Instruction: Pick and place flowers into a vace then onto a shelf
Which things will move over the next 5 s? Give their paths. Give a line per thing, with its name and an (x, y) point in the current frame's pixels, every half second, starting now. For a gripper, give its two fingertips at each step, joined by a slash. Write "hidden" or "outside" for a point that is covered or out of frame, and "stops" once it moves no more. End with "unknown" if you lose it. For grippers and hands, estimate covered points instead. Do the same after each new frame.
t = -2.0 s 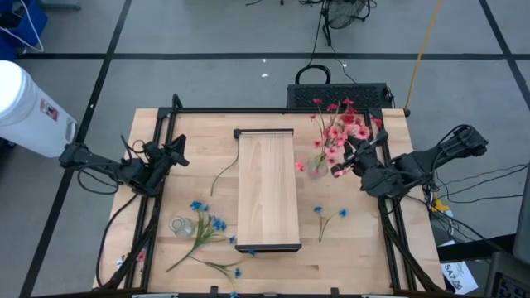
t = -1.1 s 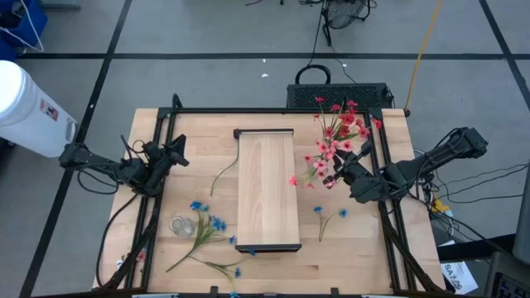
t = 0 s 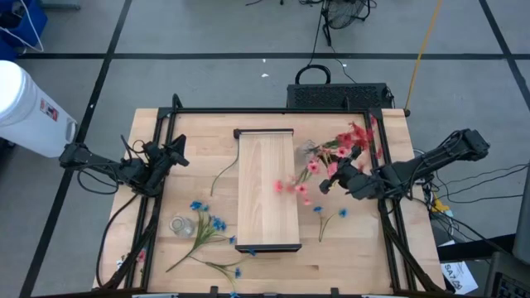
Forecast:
pink flower bunch: (311, 171) (313, 171) (314, 171) (314, 171) (312, 168) (311, 168) (311, 167) (310, 166) (309, 165) (313, 167) (322, 172)
red flower bunch: (345, 146) (329, 132) (312, 119) (301, 111) stops
robot's right gripper: (319, 154)/(319, 154) (316, 148)/(315, 148) (315, 145)/(314, 147) (320, 140)/(311, 149) (324, 135)/(309, 149) (327, 130)/(309, 144) (326, 137)/(310, 146) (316, 150)/(310, 145) (307, 153)/(315, 135) (310, 146)/(325, 127) (312, 156)/(321, 146)

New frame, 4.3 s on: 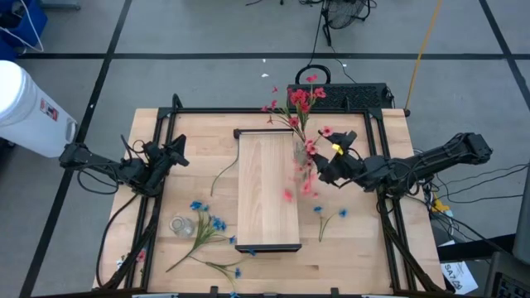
pink flower bunch: (308, 164) (321, 171) (324, 172) stops
robot's right gripper: (308, 149)/(319, 130) (313, 148)/(327, 132) (311, 188)/(315, 183) (320, 231)/(319, 208) (327, 247)/(316, 216) (301, 234)/(295, 205) (265, 259)/(258, 229) (239, 256)/(229, 227) (243, 251)/(234, 225) (301, 218)/(300, 211) (337, 200)/(337, 200)

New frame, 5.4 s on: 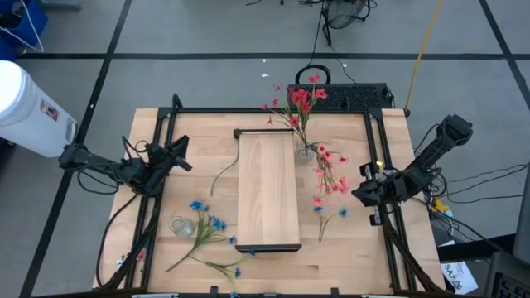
robot's left gripper: (187, 136)/(189, 137) (192, 139)/(193, 140) (206, 159)/(207, 161) (215, 201)/(216, 203) (209, 243)/(210, 246) (196, 232)/(198, 234) (192, 247)/(193, 249) (190, 261)/(192, 264) (186, 252)/(193, 262) (186, 252)/(190, 258) (184, 251)/(188, 257)

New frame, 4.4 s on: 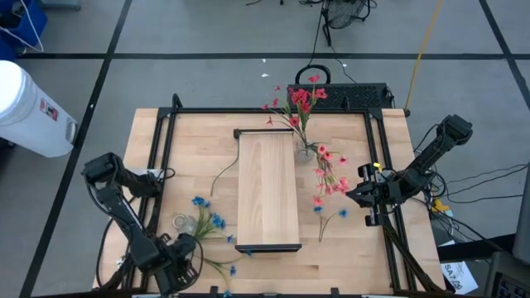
blue flower bunch: (209, 240) (209, 239) (209, 238) (210, 237) (212, 236) (212, 236) (212, 236) (212, 232) (218, 243) (207, 227) (211, 216)
robot's left gripper: (184, 256)/(189, 263) (184, 252)/(188, 259) (187, 246)/(192, 252) (198, 249)/(198, 249) (204, 258)/(204, 258) (196, 245)/(201, 254) (194, 239)/(198, 246) (199, 242)/(200, 243) (202, 252)/(202, 253) (185, 235)/(185, 235) (195, 228)/(195, 228)

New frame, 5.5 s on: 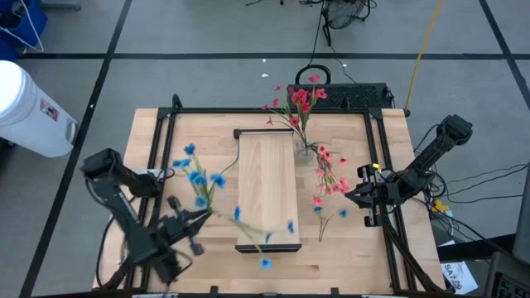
blue flower bunch: (219, 204) (225, 197) (209, 196) (192, 195) (184, 197) (178, 201) (164, 207) (177, 197) (184, 196) (187, 200) (192, 204)
robot's left gripper: (213, 207)/(213, 208) (216, 204)/(217, 204) (198, 226)/(198, 227) (187, 200)/(187, 201) (185, 187)/(185, 188) (178, 199)/(178, 200) (167, 206)/(167, 207) (178, 200)/(177, 201) (184, 197)/(184, 198) (186, 202)/(186, 203) (189, 207)/(189, 209)

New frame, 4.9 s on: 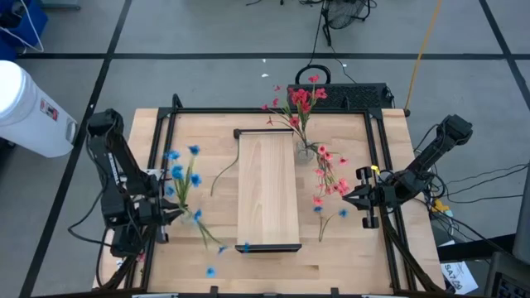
blue flower bunch: (190, 204) (199, 206) (204, 211) (207, 216) (218, 220) (227, 222) stops
robot's left gripper: (188, 206)/(188, 208) (191, 205)/(191, 209) (191, 206)/(191, 209) (192, 206)/(192, 212) (192, 208)/(193, 213) (193, 210)/(193, 210) (202, 201)/(203, 209) (212, 199)/(213, 211) (212, 200)/(215, 212) (212, 203)/(213, 216) (214, 204)/(215, 217)

